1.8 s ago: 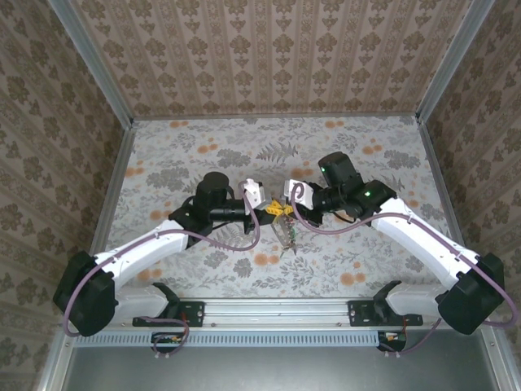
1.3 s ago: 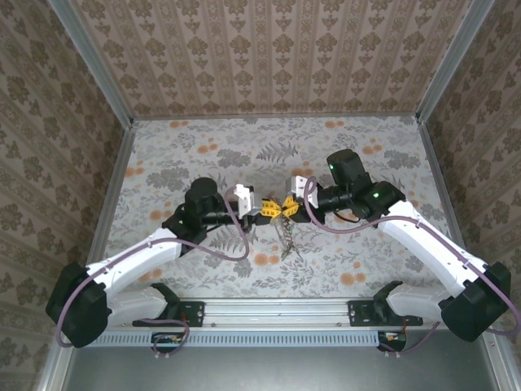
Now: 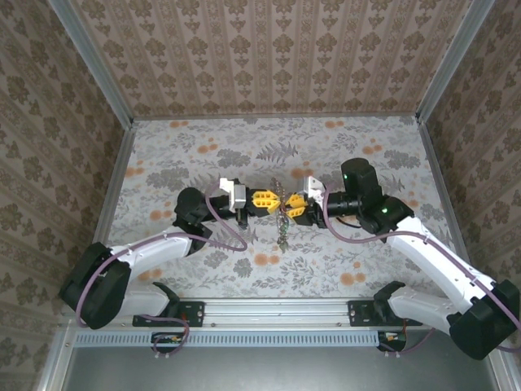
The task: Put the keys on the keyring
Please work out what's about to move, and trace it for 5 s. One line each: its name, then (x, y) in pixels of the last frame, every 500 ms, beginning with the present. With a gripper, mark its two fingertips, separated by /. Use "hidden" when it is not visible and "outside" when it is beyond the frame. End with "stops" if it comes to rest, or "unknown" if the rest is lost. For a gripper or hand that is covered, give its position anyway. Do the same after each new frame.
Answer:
large metal keyring with colored keys: (281, 212) (277, 218) (272, 225) (268, 234) (269, 236) (269, 235) (271, 233) (273, 231) (272, 225) (269, 218) (269, 219)
robot's left gripper: (279, 201)/(279, 201) (279, 209)/(279, 209) (272, 214)/(272, 214) (269, 225)/(269, 226) (271, 227)/(271, 227) (272, 225)/(272, 225) (271, 221)/(271, 221) (271, 218)/(271, 218) (271, 216)/(271, 216) (269, 210)/(269, 210) (269, 211)/(269, 211)
robot's right gripper: (285, 213)/(286, 206) (281, 221)/(281, 211) (278, 230)/(279, 218) (289, 233)/(291, 220) (282, 234)/(283, 223) (273, 231)/(274, 221) (274, 233)/(276, 220) (276, 232)/(278, 222) (276, 237)/(278, 224) (281, 232)/(284, 221) (275, 228)/(278, 217)

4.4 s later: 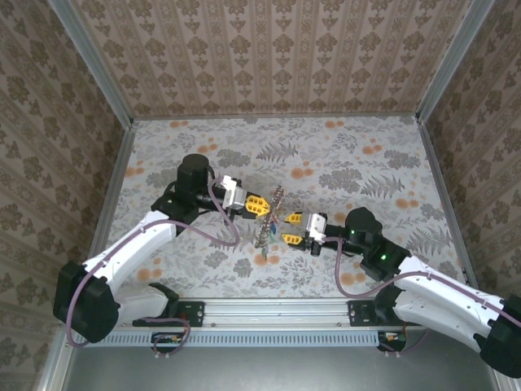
large metal keyring with colored keys: (269, 218) (269, 219) (269, 221) (269, 222) (270, 221) (271, 220) (271, 219) (271, 217) (271, 216) (270, 199) (269, 182)
robot's left gripper: (269, 210)/(269, 210) (269, 211)/(269, 211) (269, 211)/(269, 211) (269, 211)/(269, 211) (270, 210)/(269, 210) (271, 208)/(271, 208) (271, 208)/(271, 208) (270, 207)/(270, 207) (269, 205)/(269, 205) (270, 194)/(272, 200) (221, 170)/(234, 183)
robot's right gripper: (282, 234)/(285, 221) (276, 228)/(279, 218) (273, 225)/(276, 217) (272, 219)/(275, 211) (272, 215)/(272, 213) (276, 214)/(276, 214) (276, 214)/(276, 213) (280, 209)/(280, 209) (285, 203)/(285, 202) (284, 181)/(283, 181) (284, 161)/(284, 161)

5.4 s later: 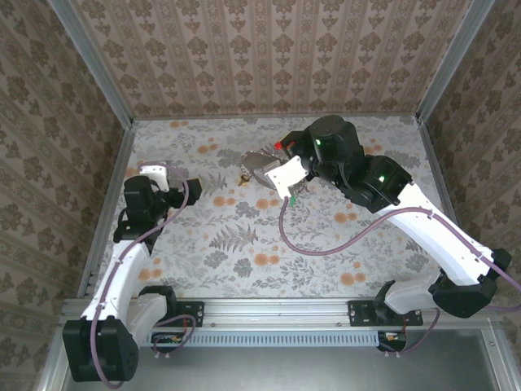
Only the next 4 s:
large metal keyring with colored keys: (269, 169) (256, 202) (229, 235) (248, 216) (265, 201) (271, 194) stops
robot's left gripper: (169, 181)/(196, 180) (150, 195)/(177, 186) (144, 198)/(171, 188) (144, 200)/(172, 190) (149, 201)/(176, 192) (154, 202)/(181, 195) (165, 183)/(195, 188) (162, 187)/(191, 192) (161, 188)/(188, 189)
robot's right gripper: (285, 141)/(284, 141) (268, 183)/(268, 183) (238, 215)/(238, 215) (268, 199)/(268, 199) (285, 184)/(285, 183) (307, 185)/(307, 177) (334, 145)/(365, 129) (341, 197)/(370, 192) (348, 183)/(376, 182)

